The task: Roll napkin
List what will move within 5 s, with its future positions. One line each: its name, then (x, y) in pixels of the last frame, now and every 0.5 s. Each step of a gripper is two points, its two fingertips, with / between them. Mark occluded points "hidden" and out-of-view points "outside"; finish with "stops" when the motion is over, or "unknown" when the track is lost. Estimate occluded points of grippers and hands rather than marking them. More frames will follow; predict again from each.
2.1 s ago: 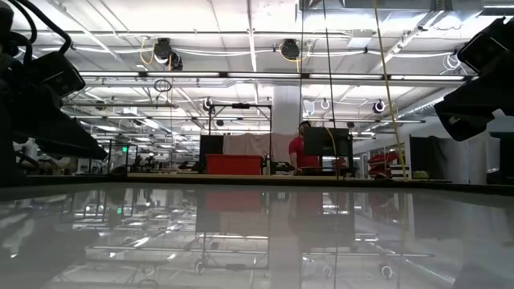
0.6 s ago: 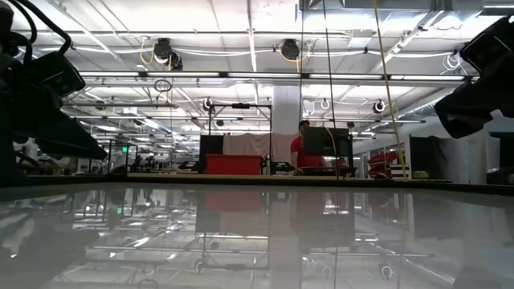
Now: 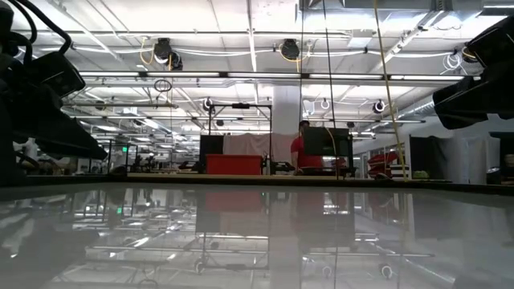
robot's right gripper: (447, 108)/(437, 111) (439, 69)/(430, 74) outside outside outside outside (84, 10)/(115, 44) (23, 95)/(65, 108) outside outside (60, 17)/(60, 17)

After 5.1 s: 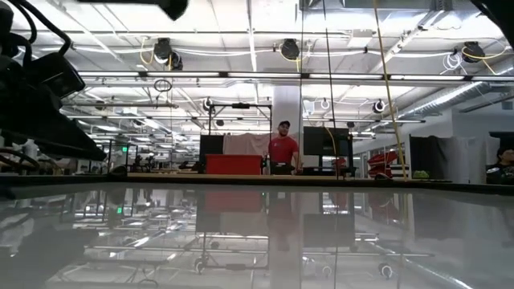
black cloth napkin: hidden hidden hidden hidden hidden (33, 151) (92, 140) (129, 144) (152, 149) (169, 153) (185, 155)
robot's left gripper: (106, 154)/(96, 142) (105, 154)/(94, 142) (105, 154)/(95, 141) (111, 142)/(101, 126) (112, 143)/(102, 128) (83, 148)/(62, 125) (102, 134)/(86, 110) (125, 96)/(108, 72) (130, 117)/(111, 100) (164, 137)/(150, 127) (224, 115)/(221, 105)
robot's right gripper: outside outside/(8, 105) outside outside outside (68, 101)/(68, 101) (221, 98)/(221, 98) (287, 114)/(287, 114) (329, 112)/(329, 112) (329, 55)/(329, 55) (348, 35)/(348, 35)

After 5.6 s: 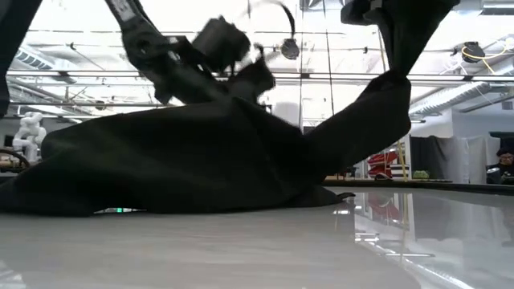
black cloth napkin: (205, 158) (202, 160) (199, 163) (196, 165) (193, 165) (216, 143) (244, 110) (280, 91) (329, 192) (329, 192) (326, 190)
robot's left gripper: (294, 155)/(296, 152) (295, 163)/(295, 163) (263, 117)/(263, 117) (246, 120)/(246, 120) (242, 123)/(242, 123) (241, 120)/(241, 120) (237, 5)/(237, 5) (201, 73)/(195, 74) (212, 117)/(200, 122) (217, 160)/(210, 164) (187, 177)/(178, 173)
robot's right gripper: (398, 79)/(398, 79) (390, 66)/(390, 66) (392, 93)/(382, 89) (375, 201)/(377, 186) (336, 190)/(343, 177) (329, 189)/(329, 188) (329, 12)/(329, 12) (364, 43)/(364, 43) (451, 208)/(420, 199) (511, 210)/(462, 202) (512, 212)/(469, 204)

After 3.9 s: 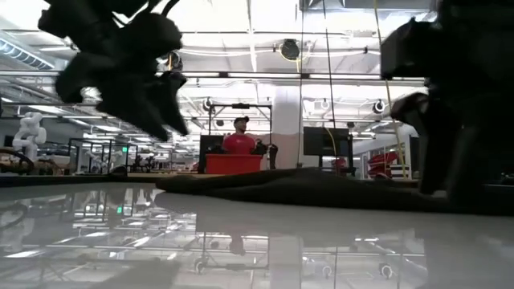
black cloth napkin: (329, 192) (329, 192) (328, 191) (320, 183) (312, 176) (308, 159) (308, 161) (315, 138) (279, 90) (271, 71) (282, 87)
robot's left gripper: (193, 127)/(176, 131) (221, 156)/(214, 161) (190, 176)/(180, 172) (177, 177)/(176, 177) (180, 142)/(180, 142) (186, 63)/(186, 63) (180, 63)/(180, 63) (181, 31)/(181, 31) outside outside outside
robot's right gripper: (451, 202)/(425, 195) (496, 209)/(451, 201) (512, 212)/(469, 204) (500, 212)/(462, 202) outside/(484, 204) outside/(508, 185) outside (487, 94)/(486, 95) outside outside outside

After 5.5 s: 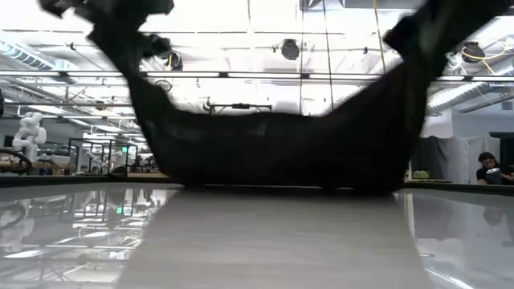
black cloth napkin: (285, 144) (288, 183) (280, 204) (277, 207) (277, 207) (277, 207) (277, 207) (277, 207) (290, 205) (305, 202) (309, 202)
robot's left gripper: (135, 85)/(135, 85) (74, 151)/(73, 151) (76, 147)/(24, 145) (134, 74)/(81, 48) (211, 136)/(201, 134) (201, 156)/(197, 157) (152, 142)/(134, 143) (37, 143)/outside (75, 195)/outside (209, 112)/(160, 74) (235, 148)/(223, 155)
robot's right gripper: (429, 71)/(429, 71) outside outside (492, 74)/(451, 81) (404, 132)/(396, 126) (382, 172)/(378, 168) (367, 118)/(355, 130) (390, 186)/(359, 189) outside/(480, 245) outside (509, 122)/(479, 138)

